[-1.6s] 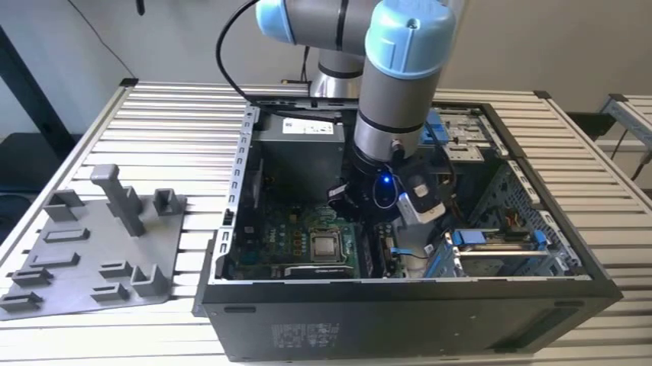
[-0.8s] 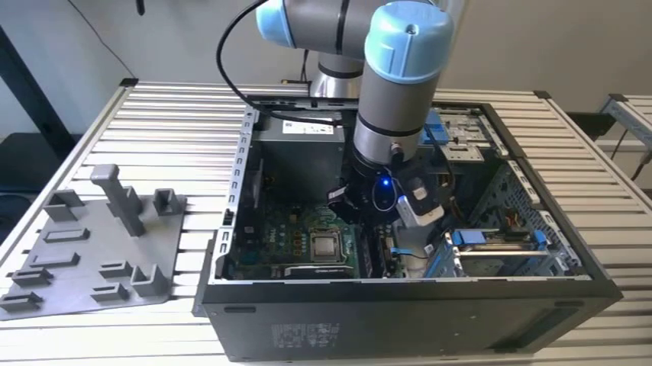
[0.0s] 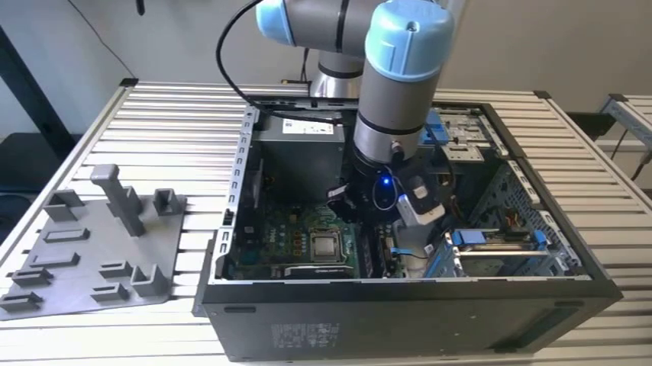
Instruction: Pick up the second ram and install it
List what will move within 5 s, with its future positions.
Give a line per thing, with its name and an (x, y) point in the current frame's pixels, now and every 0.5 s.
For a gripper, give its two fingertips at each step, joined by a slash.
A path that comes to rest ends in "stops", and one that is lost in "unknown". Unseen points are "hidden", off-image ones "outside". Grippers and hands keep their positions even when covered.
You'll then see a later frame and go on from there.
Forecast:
gripper: (369, 234)/(362, 234) (371, 226)/(363, 226) (373, 219)/(365, 219) (371, 218)/(368, 218) (370, 217)/(369, 217) stops

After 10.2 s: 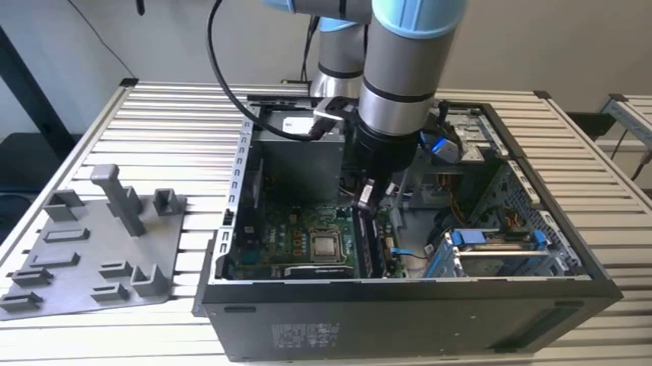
gripper: (369, 215)/(369, 215) (368, 216)/(368, 217) (368, 217)/(368, 217) (368, 217)/(368, 217) (368, 217)/(368, 218) (368, 217)/(368, 218) (368, 217)/(368, 218) (367, 220)/(367, 220) (366, 223)/(366, 224) (365, 227)/(365, 227) (365, 230)/(365, 230)

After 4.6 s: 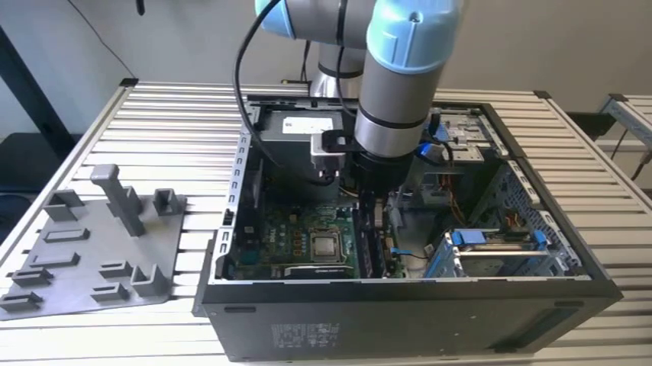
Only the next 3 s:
gripper: (365, 228)/(365, 228) (365, 230)/(365, 230) (366, 225)/(366, 225) (367, 219)/(367, 219) (369, 213)/(369, 213) (370, 206)/(370, 207) (372, 202)/(372, 202)

